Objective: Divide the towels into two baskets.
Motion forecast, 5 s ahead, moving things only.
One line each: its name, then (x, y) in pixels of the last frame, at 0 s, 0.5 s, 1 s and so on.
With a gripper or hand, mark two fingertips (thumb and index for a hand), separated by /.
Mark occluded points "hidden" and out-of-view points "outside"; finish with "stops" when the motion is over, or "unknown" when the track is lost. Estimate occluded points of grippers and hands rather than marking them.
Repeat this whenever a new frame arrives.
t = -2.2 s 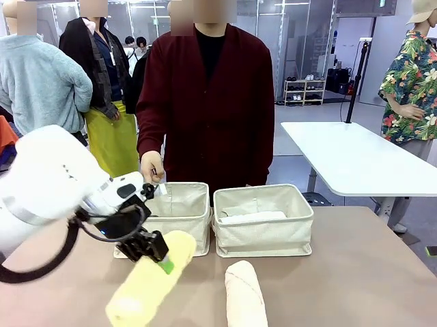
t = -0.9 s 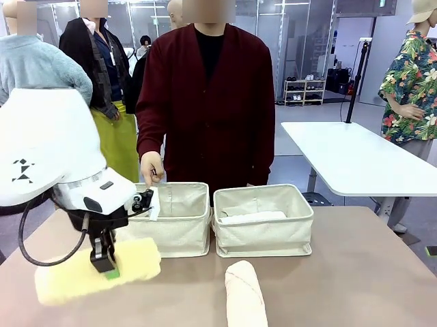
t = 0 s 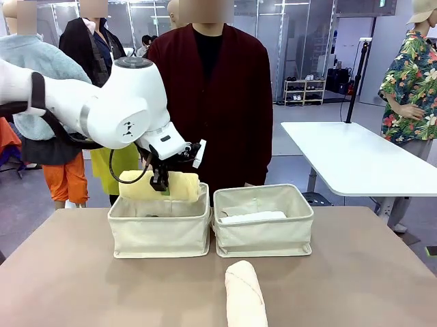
yellow rolled towel: (159, 187) (167, 194) (167, 196) (171, 207) (173, 213) stops
hand on the left: (158, 179)/(153, 195) (159, 174)/(156, 189) outside outside outside outside outside (171, 192)/(165, 204) (172, 191)/(166, 203) (175, 190)/(169, 202) (184, 188)/(178, 201)
hand on the right: (244, 193)/(249, 205) (242, 193)/(247, 205) (240, 192)/(245, 204) (239, 191)/(244, 204) (239, 191)/(243, 203) (239, 191)/(244, 203) (241, 191)/(246, 203) (243, 191)/(248, 204) (243, 191)/(248, 204) (244, 187)/(250, 199) (247, 163)/(257, 178)
robot's left gripper: (168, 192)/(171, 182) (175, 199)/(177, 190) (174, 201)/(177, 187) (173, 201)/(177, 181) (174, 203)/(178, 183) (174, 203)/(178, 183) (159, 193)/(160, 175) (90, 200)/(92, 192) outside/(3, 240) outside outside

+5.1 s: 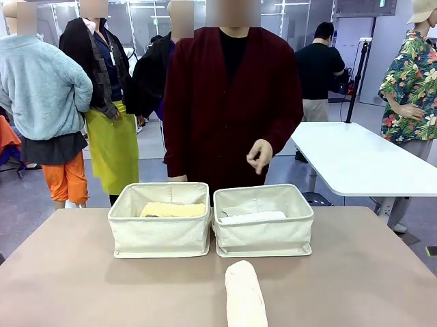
pale pink rolled towel: (246, 300) (246, 300) (246, 300) (246, 300) (246, 300) (246, 300) (244, 300) (241, 300) (244, 294) (260, 289) (279, 284)
hand on the left: (186, 188)/(180, 200) (185, 186)/(180, 199) (187, 188)/(181, 201) (173, 191)/(167, 202) outside outside outside outside outside outside outside
hand on the right: (248, 159)/(259, 174) (262, 172)/(276, 192) (258, 171)/(272, 191) (252, 170)/(267, 190) (249, 169)/(264, 189) (250, 171)/(265, 191) (250, 171)/(265, 193) (248, 171)/(263, 193) (246, 172)/(259, 193) (244, 171)/(257, 192) (242, 169)/(254, 191)
robot's right gripper: (430, 253)/outside (430, 253)/outside (399, 254)/(400, 233) (305, 249)/(287, 227) (270, 290)/(244, 274) (264, 303)/(236, 288) (248, 310)/(230, 303) (241, 312)/(228, 308) (242, 298)/(230, 296) (273, 286)/(264, 293) (279, 283)/(273, 294)

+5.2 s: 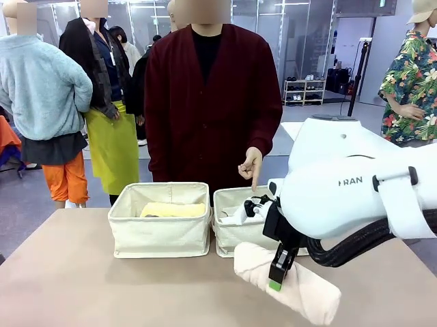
pale pink rolled towel: (287, 283) (278, 238) (269, 194) (265, 192) (261, 200) (258, 202) (259, 211) stops
hand on the right: (241, 169)/(253, 191) (241, 169)/(253, 190) (241, 168)/(252, 190) outside outside outside (243, 189)/(248, 202) (244, 192)/(249, 204) stops
robot's right gripper: (280, 281)/(274, 292) (261, 208)/(259, 220) (263, 186)/(264, 196) (260, 183)/(261, 192) (259, 193)/(261, 206) (255, 187)/(258, 205) (256, 180)/(258, 200) (255, 184)/(256, 203) (254, 183)/(256, 202) (270, 175)/(270, 195) (328, 188)/(325, 201)

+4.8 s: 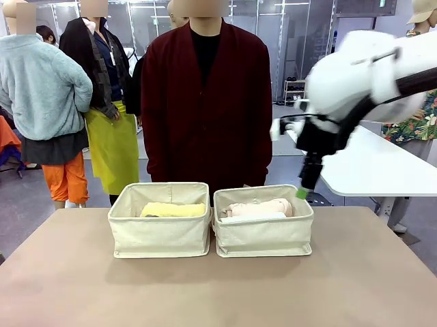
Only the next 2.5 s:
robot's right gripper: (305, 179)/(301, 197) (363, 194)/(365, 196) (419, 211)/(428, 194) (430, 235)/outside stops

